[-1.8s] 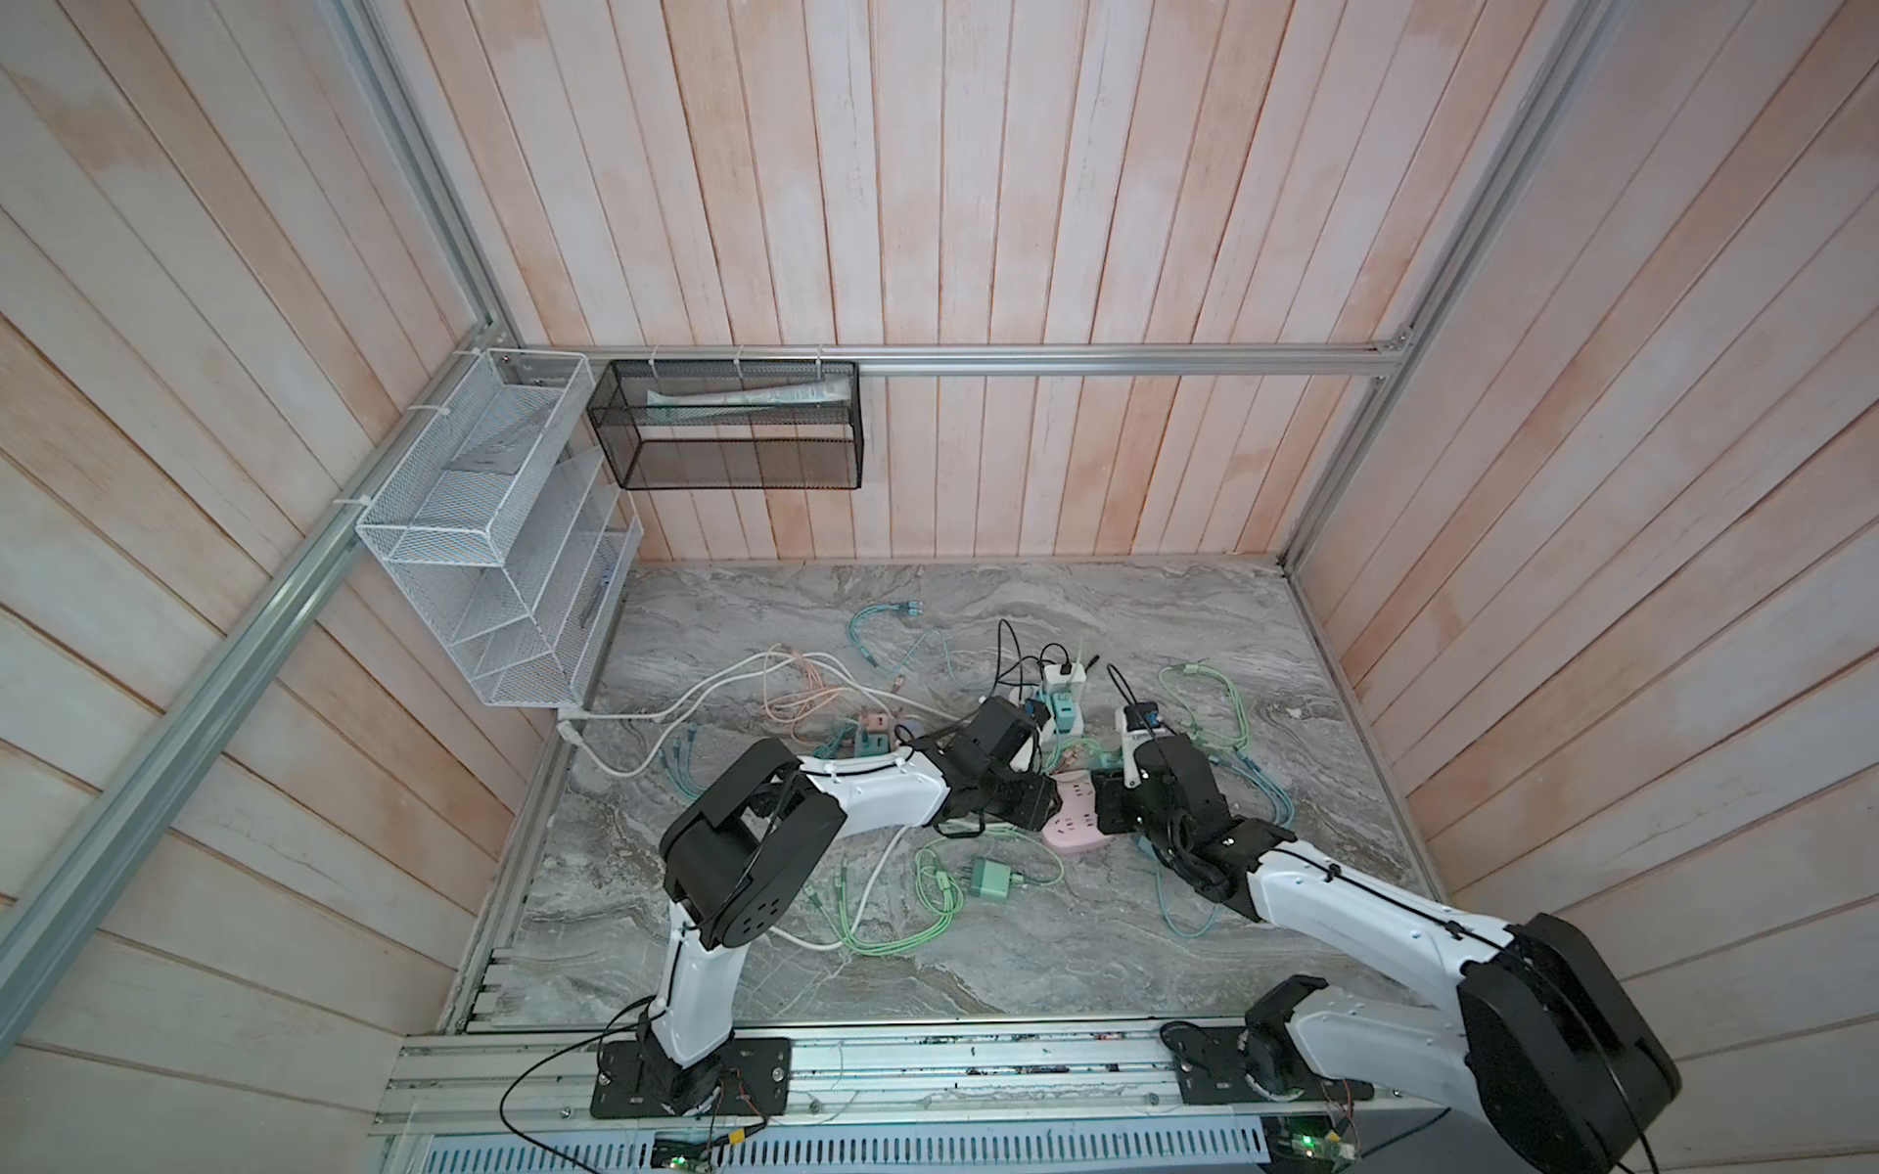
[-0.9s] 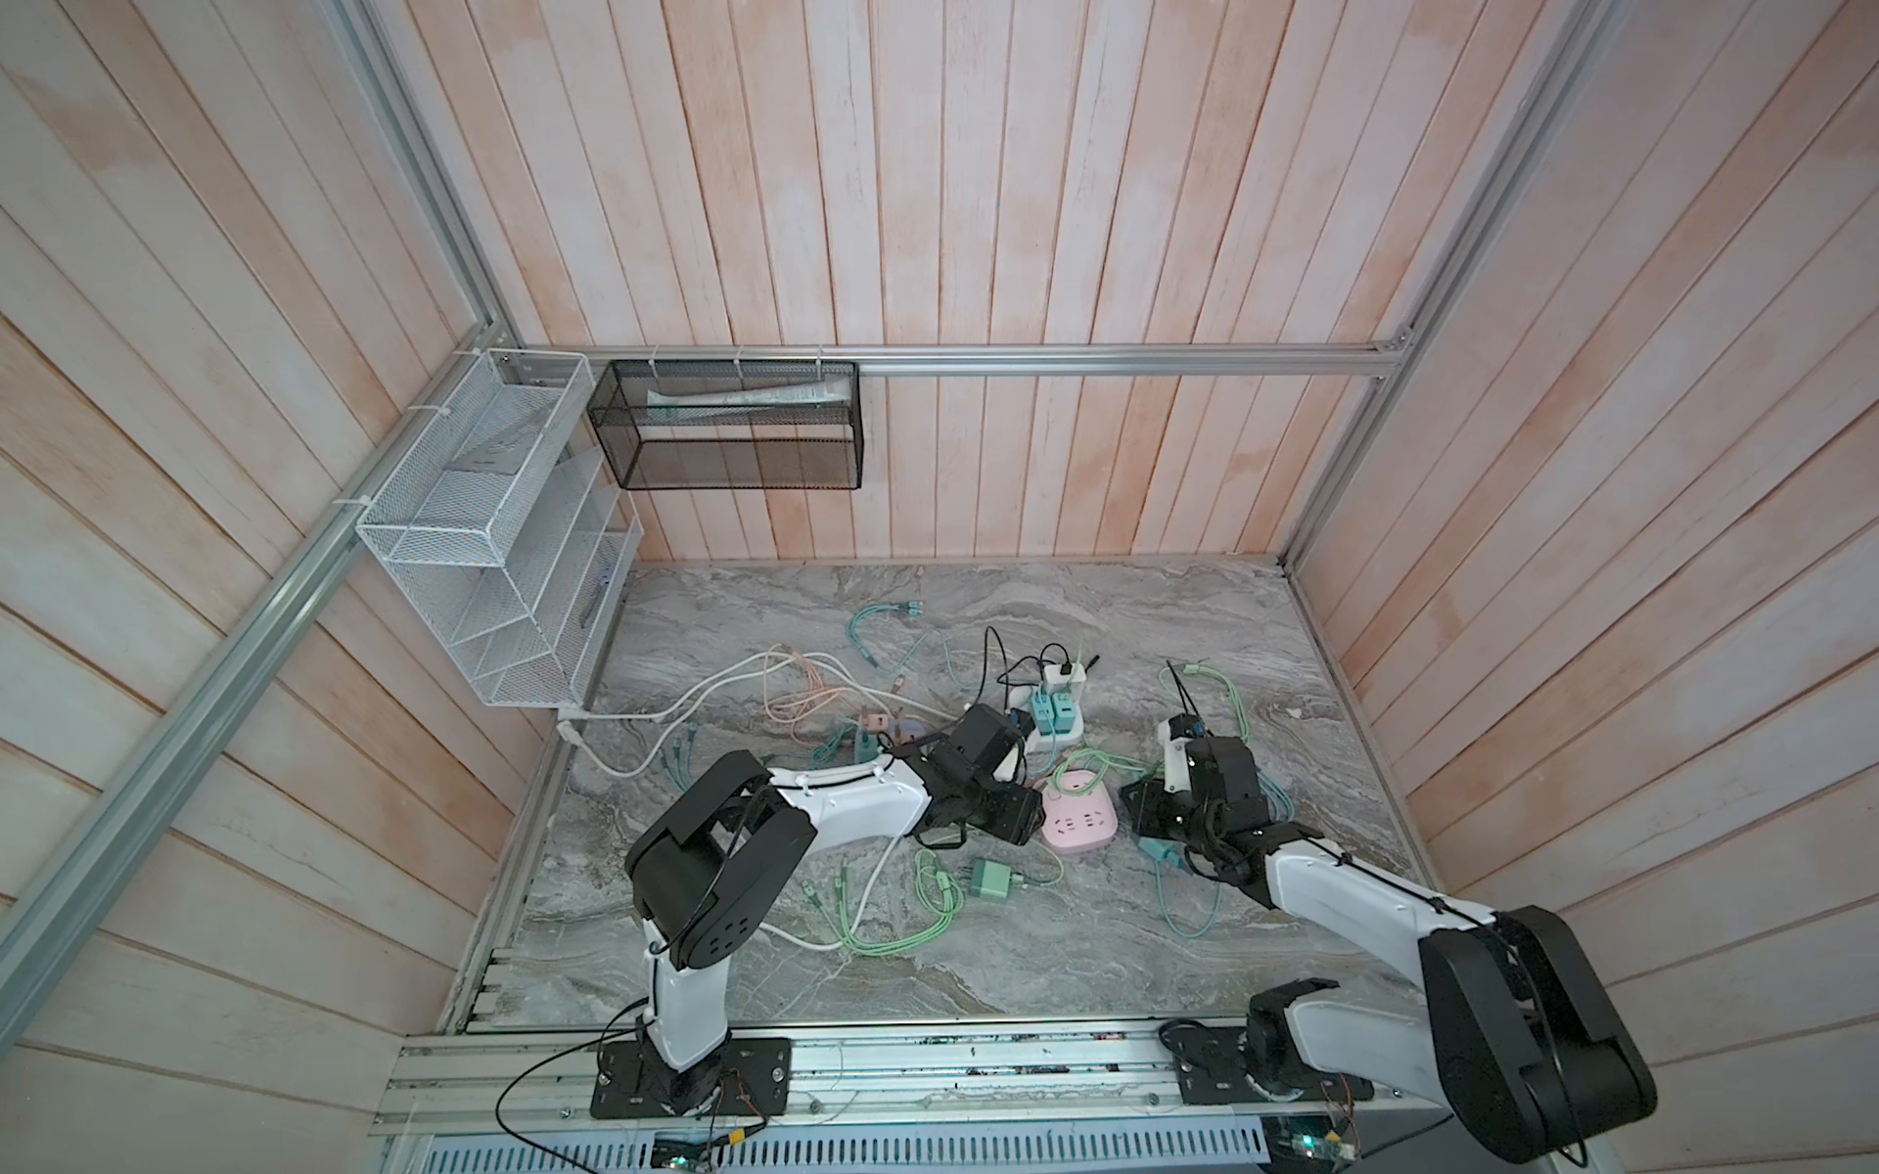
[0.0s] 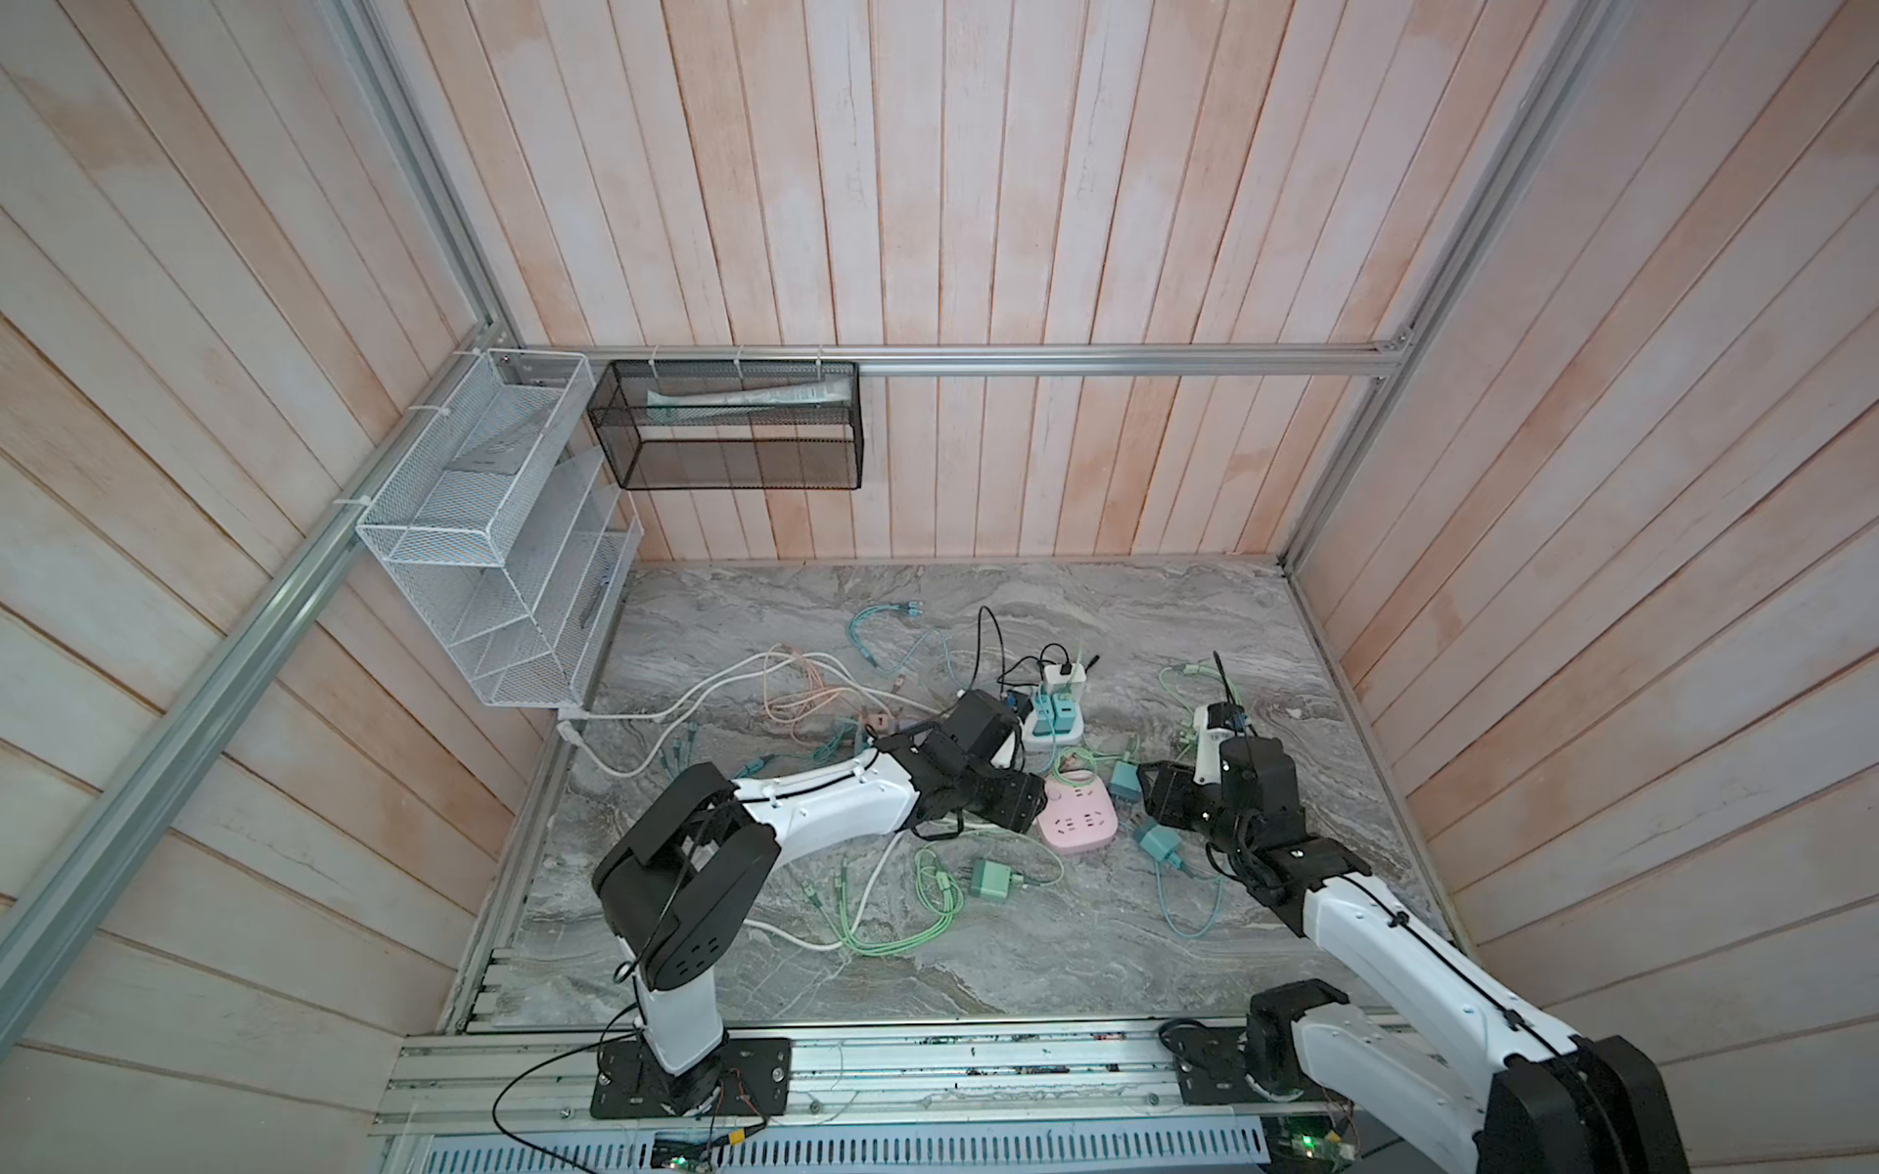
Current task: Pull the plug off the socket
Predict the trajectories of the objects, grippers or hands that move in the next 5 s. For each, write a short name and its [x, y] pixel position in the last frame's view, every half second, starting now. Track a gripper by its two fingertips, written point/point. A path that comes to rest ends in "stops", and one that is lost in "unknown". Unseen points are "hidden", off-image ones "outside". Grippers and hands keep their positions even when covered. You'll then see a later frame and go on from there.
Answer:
left gripper: [1036, 822]/[1048, 790] [1016, 822]/[1030, 778] [939, 790]/[948, 734] [884, 784]/[881, 731] [884, 784]/[881, 740] [881, 772]/[875, 731] [884, 763]/[878, 728] stops
right gripper: [1148, 810]/[1139, 766] [1110, 810]/[1086, 760] [1042, 816]/[1010, 772] [986, 787]/[951, 754] [957, 778]/[922, 754] [936, 772]/[904, 754] stops

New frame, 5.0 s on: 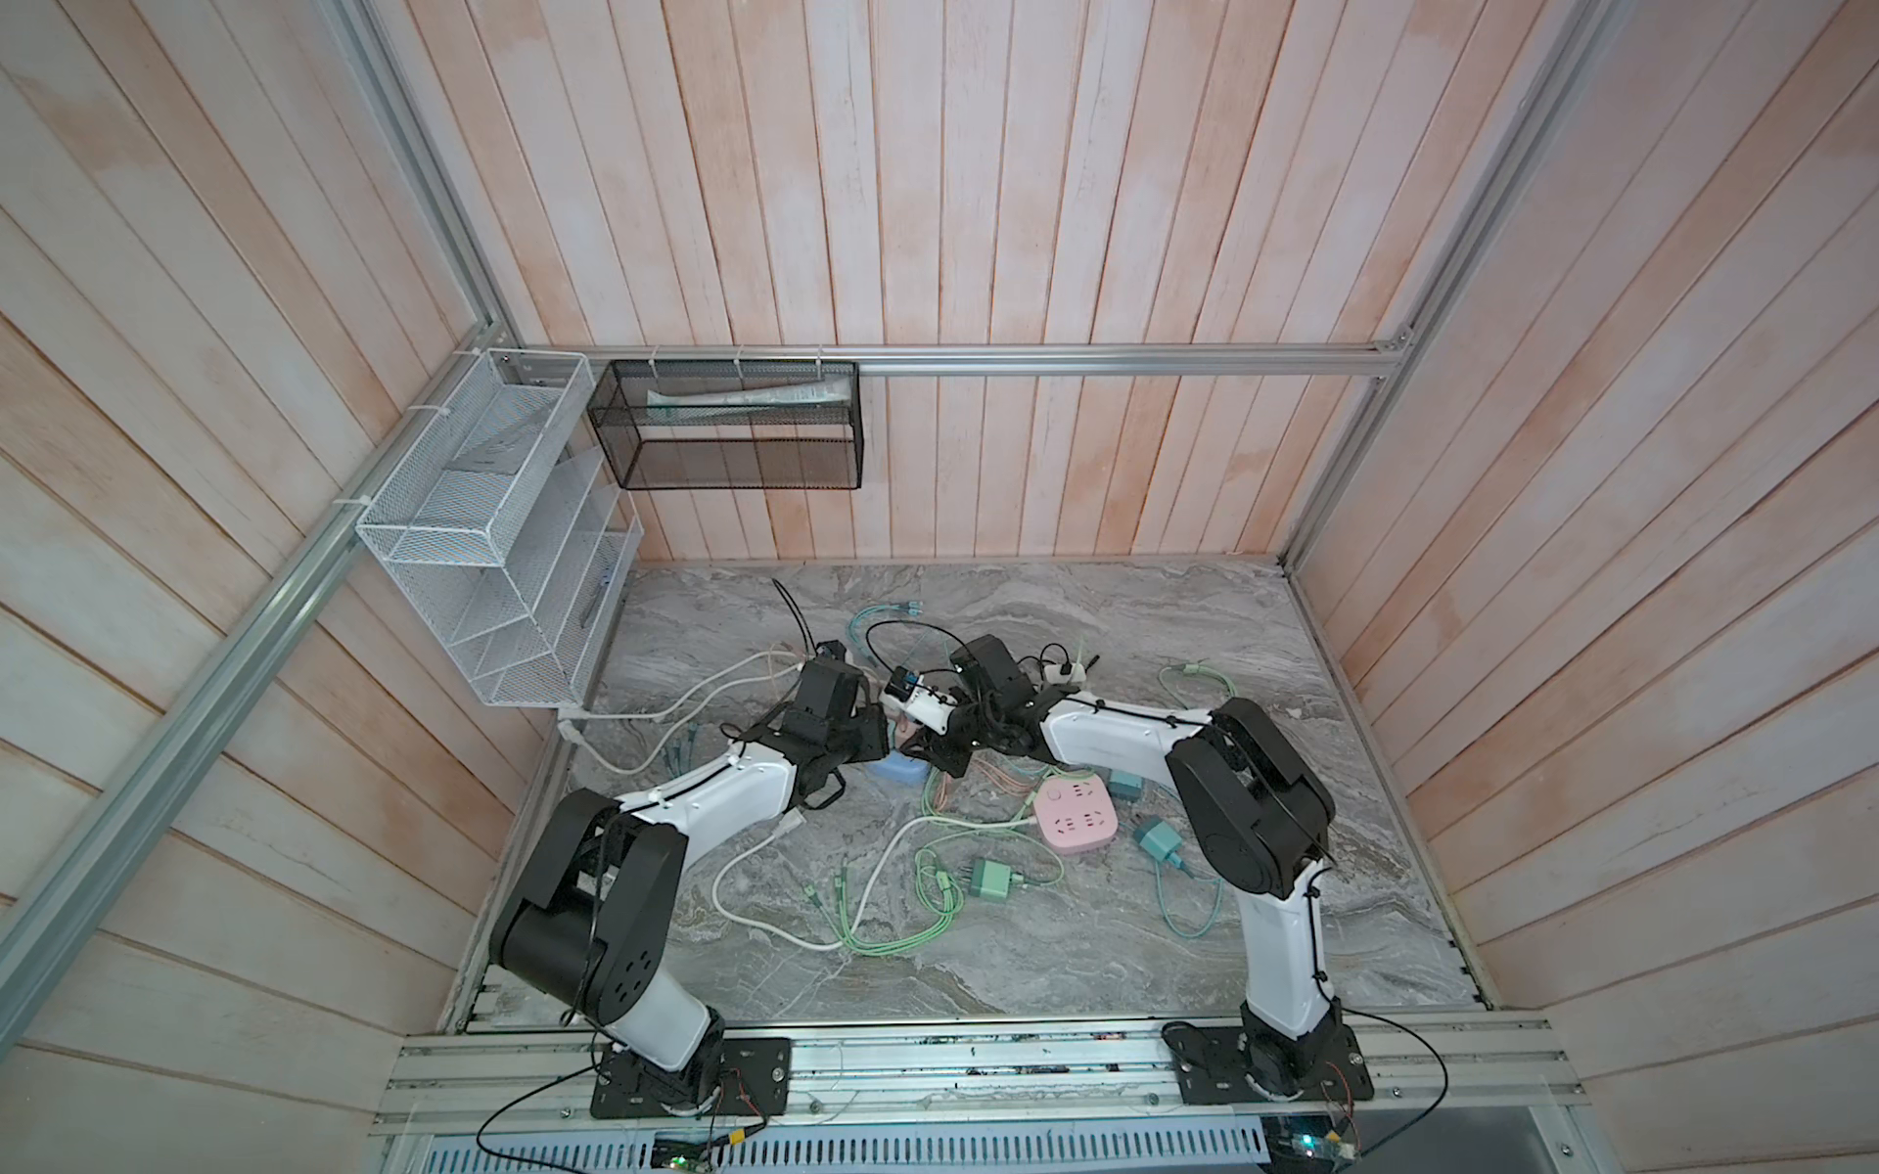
pink plug: [907, 734] [910, 731] [910, 731] hidden hidden hidden hidden hidden hidden [928, 722] [946, 738]

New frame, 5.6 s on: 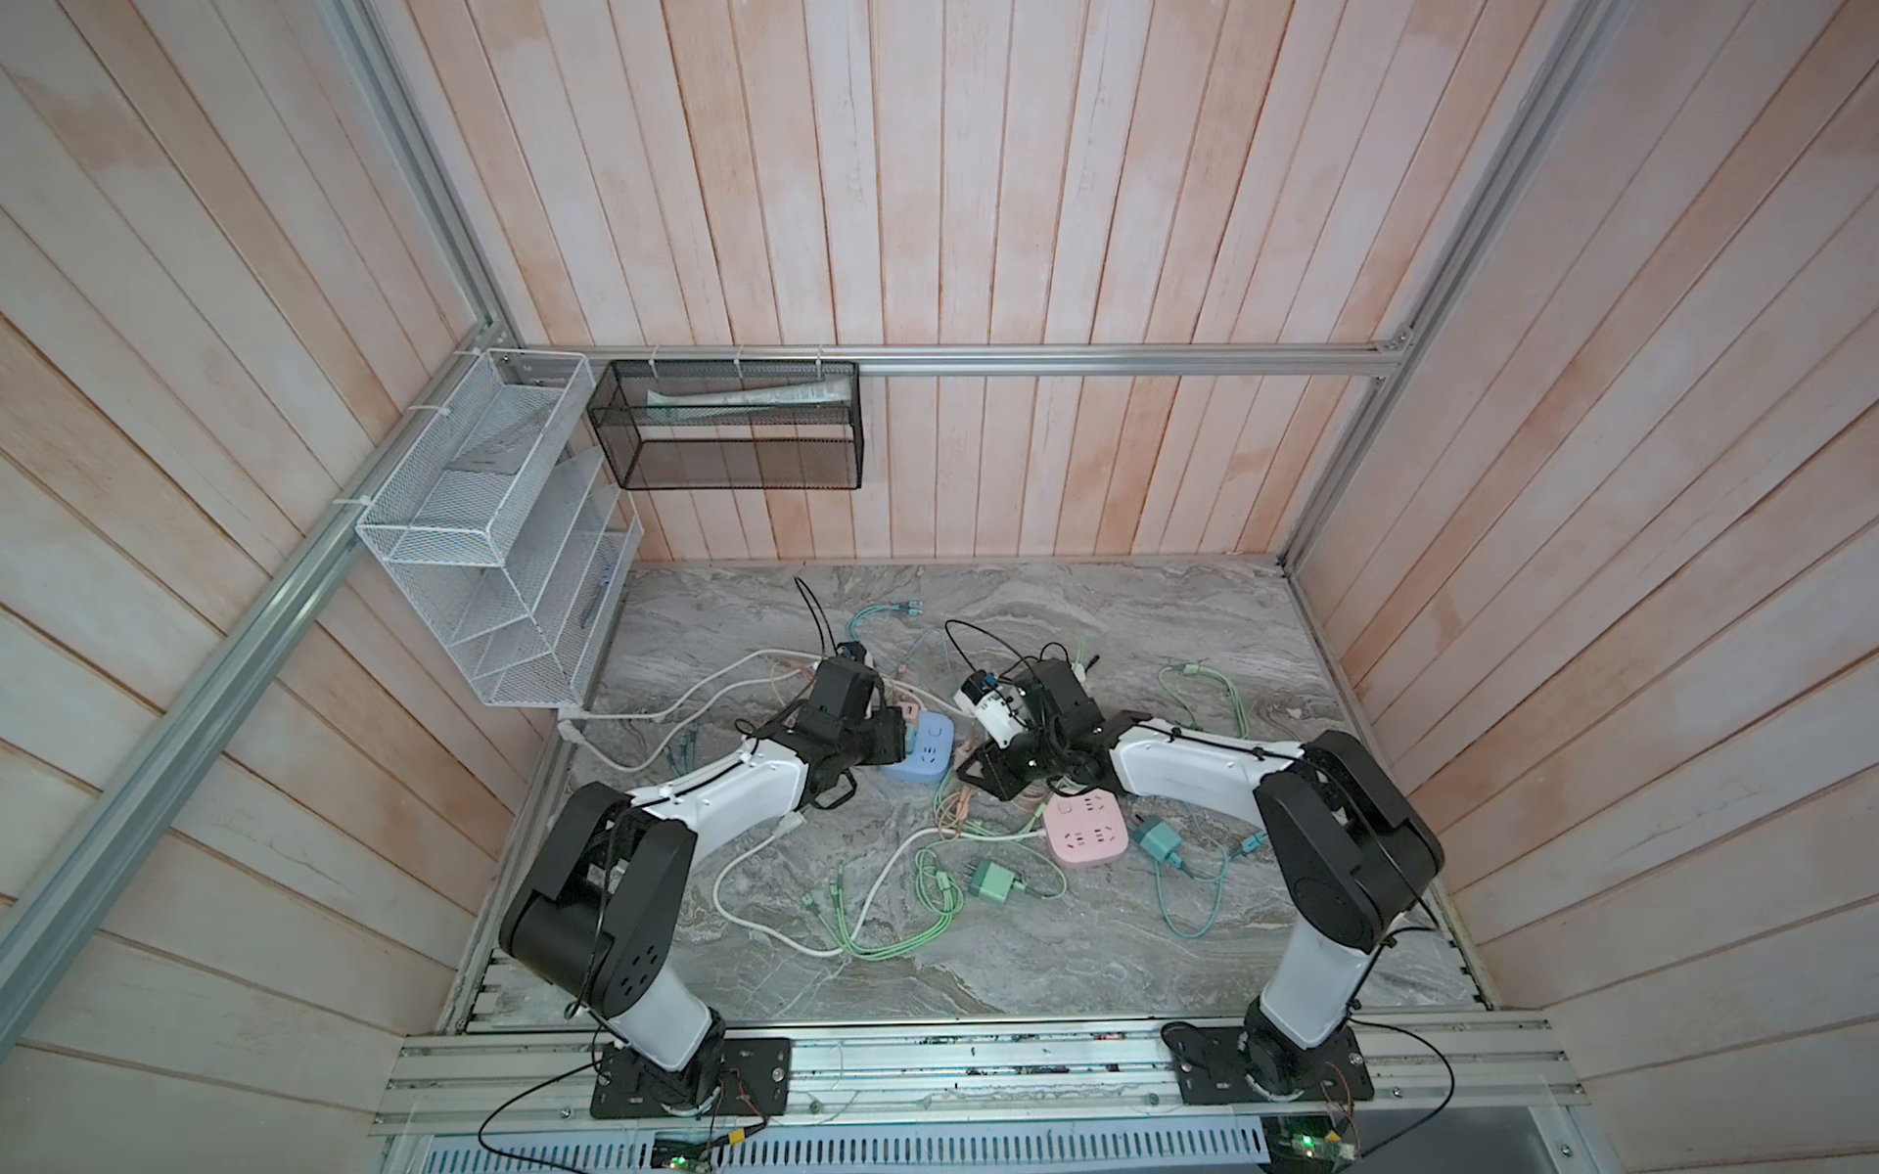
left gripper: [904, 757]/[904, 719] [907, 772]/[910, 725] [910, 781]/[913, 731] [919, 790]/[922, 740] [919, 795]/[922, 748] [922, 787]/[925, 743] stops
right gripper: [983, 790]/[957, 769] [992, 795]/[963, 775] [995, 782]/[966, 759] [995, 760]/[966, 728] [963, 757]/[934, 734] stops

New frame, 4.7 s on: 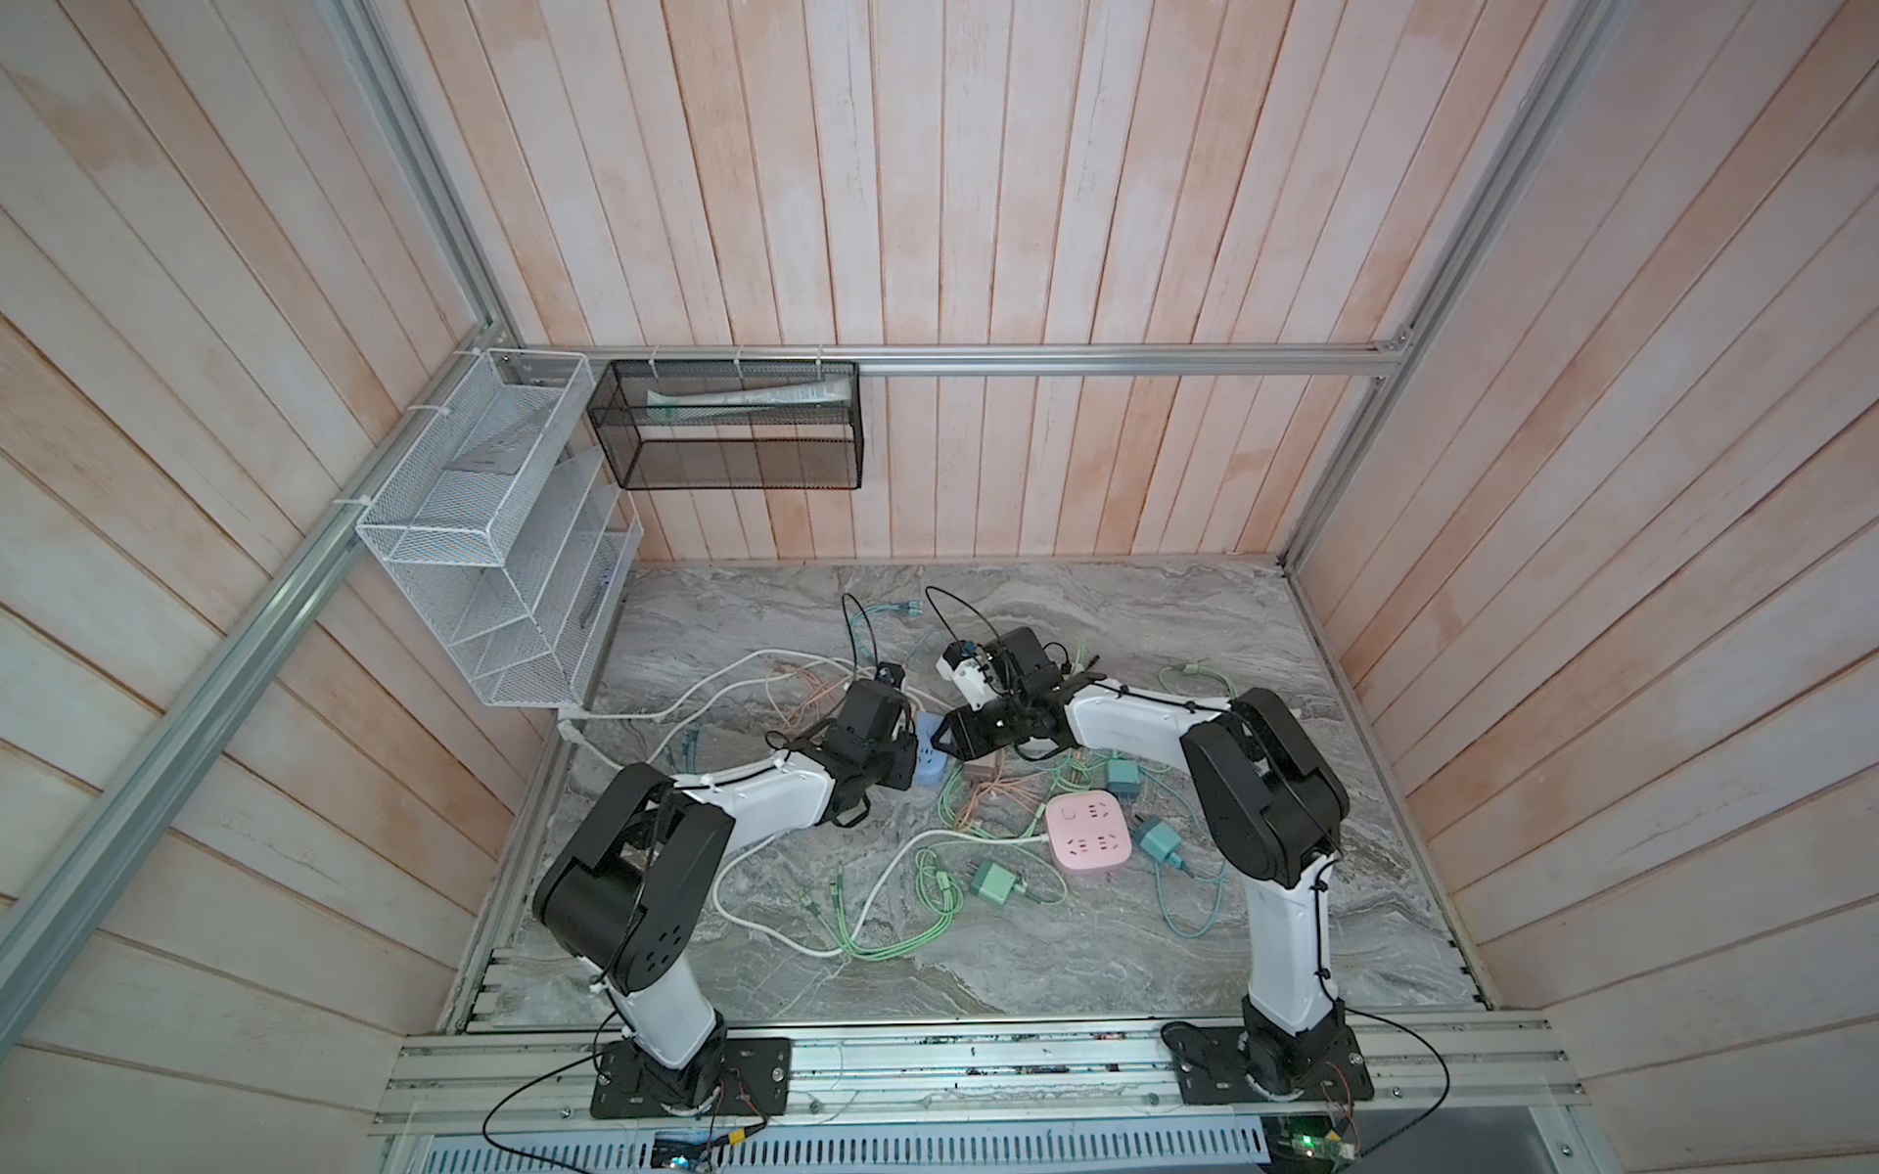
left gripper: [910, 778]/[916, 743] [910, 778]/[916, 743] [910, 780]/[916, 747] [912, 788]/[921, 755] [913, 792]/[922, 760] [908, 788]/[915, 755] [910, 796]/[916, 764] [863, 813]/[863, 781] [860, 816]/[860, 781] [854, 807]/[851, 757] [886, 791]/[886, 741]

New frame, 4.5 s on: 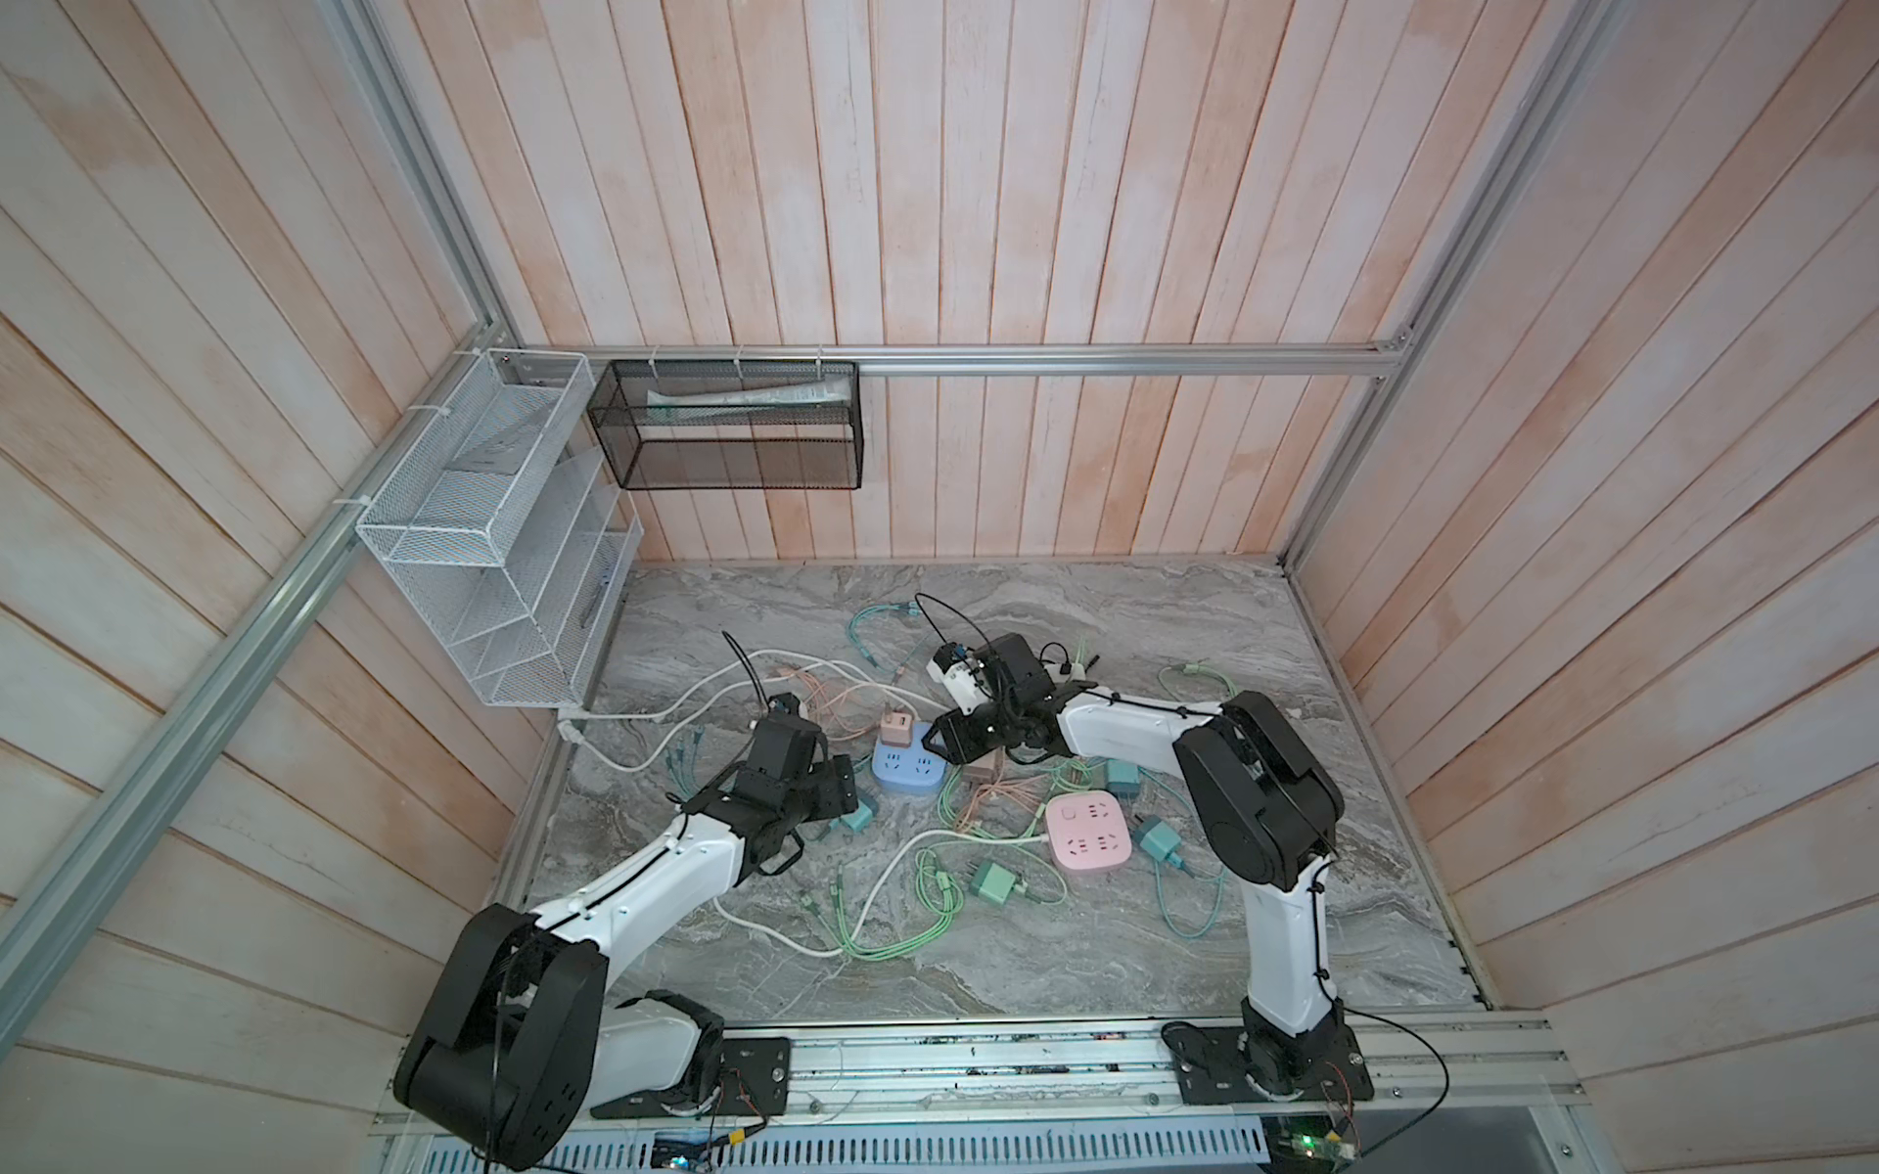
left gripper: [854, 807]/[851, 757] [886, 791]/[886, 741] [913, 769]/[916, 722] [914, 768]/[919, 726] [916, 766]/[921, 730] [915, 763]/[920, 729] [914, 759]/[917, 726] [895, 756]/[898, 723] [860, 759]/[863, 723] [860, 755]/[860, 717] [868, 744]/[863, 701]

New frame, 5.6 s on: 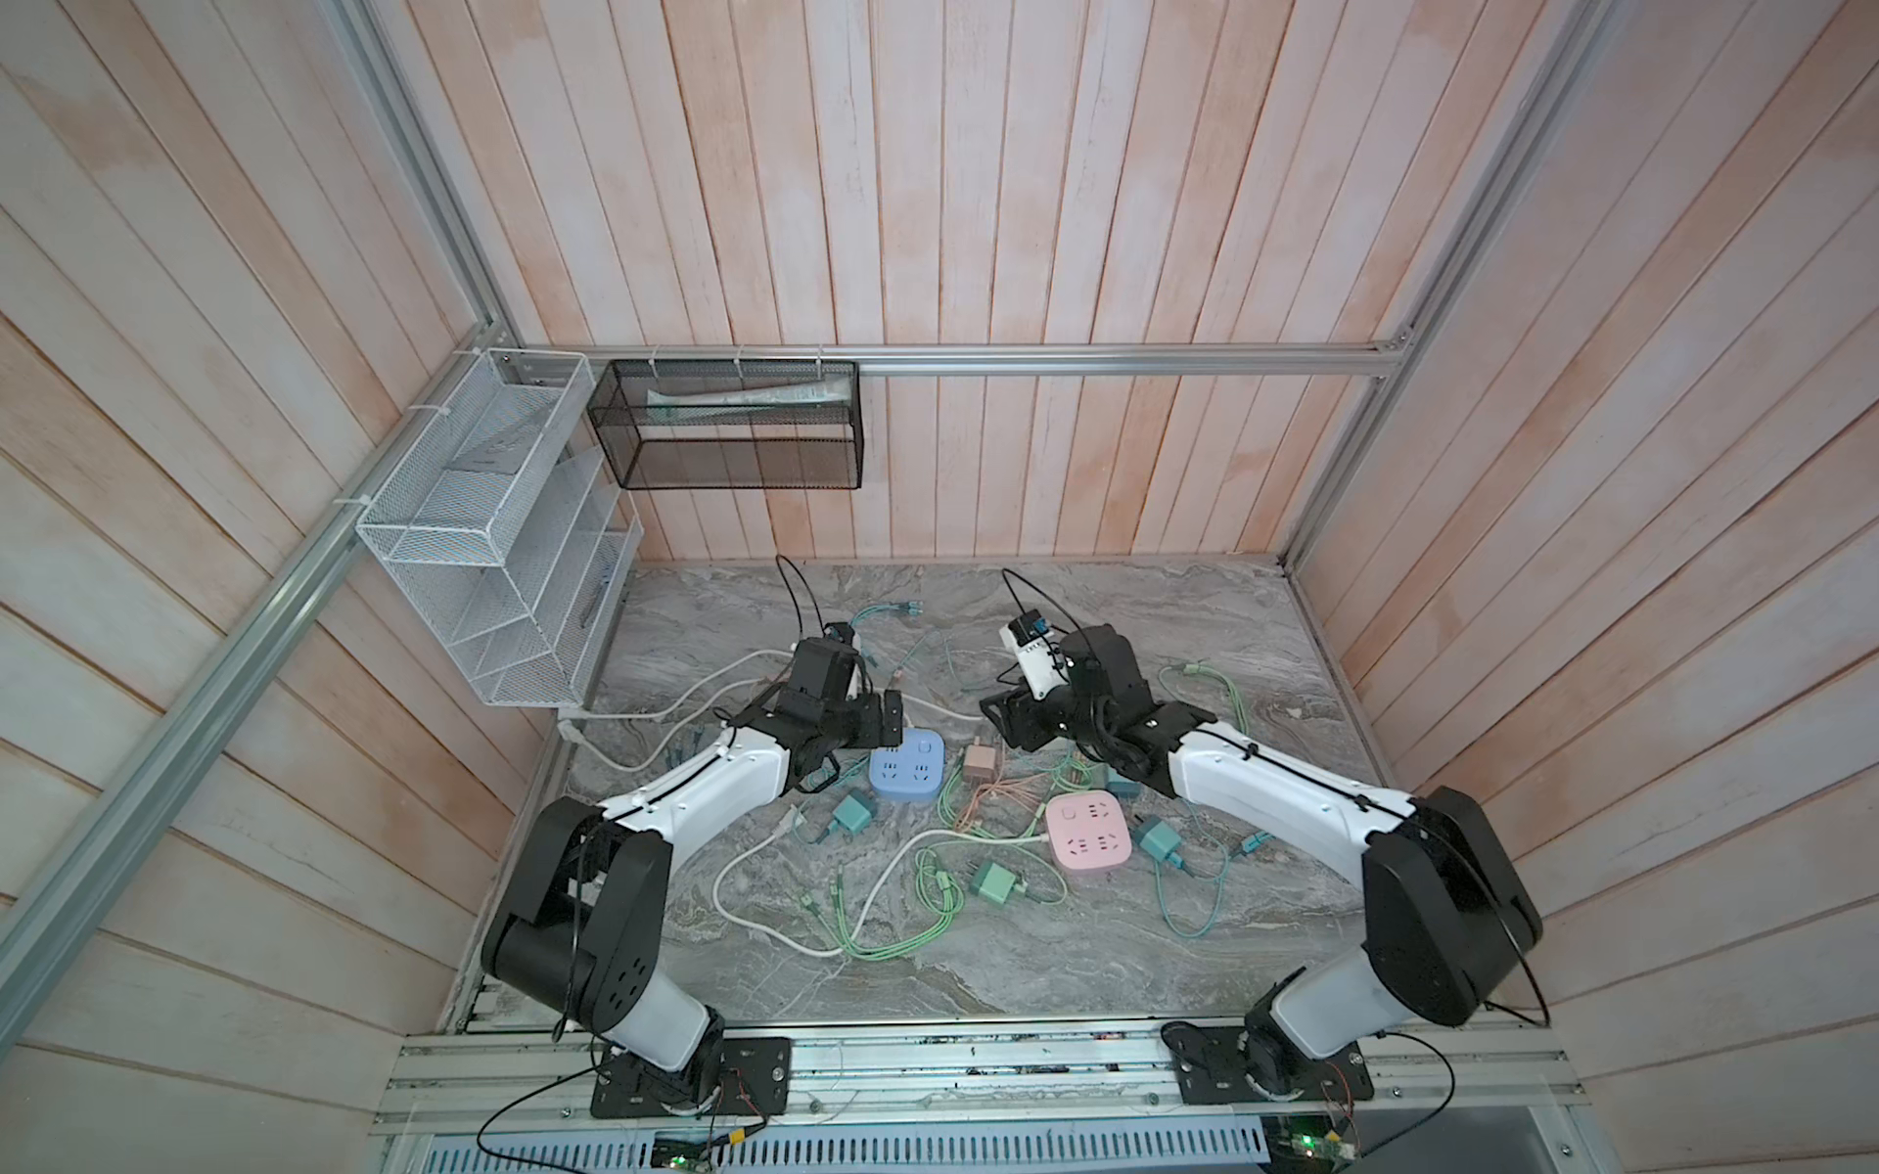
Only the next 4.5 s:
left gripper: [898, 743]/[898, 693] [975, 740]/[993, 696] [1015, 754]/[1044, 722] [1025, 753]/[1054, 723] [1035, 752]/[1065, 724] stops
right gripper: [1013, 745]/[981, 704] [1099, 745]/[1078, 701] [1111, 755]/[1091, 720] [1103, 745]/[1083, 713] [1095, 735]/[1075, 705] stops

